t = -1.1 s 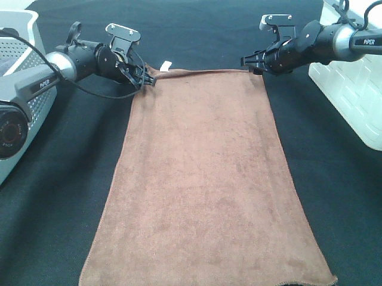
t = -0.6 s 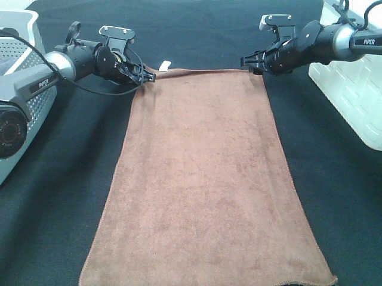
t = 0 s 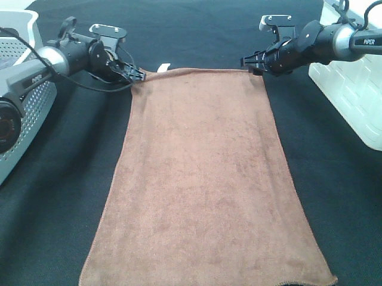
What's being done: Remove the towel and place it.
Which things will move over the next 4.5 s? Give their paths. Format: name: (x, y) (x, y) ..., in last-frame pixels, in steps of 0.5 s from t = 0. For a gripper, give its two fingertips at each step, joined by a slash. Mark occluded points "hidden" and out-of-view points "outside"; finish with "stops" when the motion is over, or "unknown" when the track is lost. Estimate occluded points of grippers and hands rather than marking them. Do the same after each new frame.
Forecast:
left gripper: (133, 83)/(135, 82) (121, 65)/(129, 64) outside outside outside outside outside outside outside outside
right gripper: (252, 72)/(257, 74) (251, 58)/(260, 61) outside outside outside outside outside outside outside outside

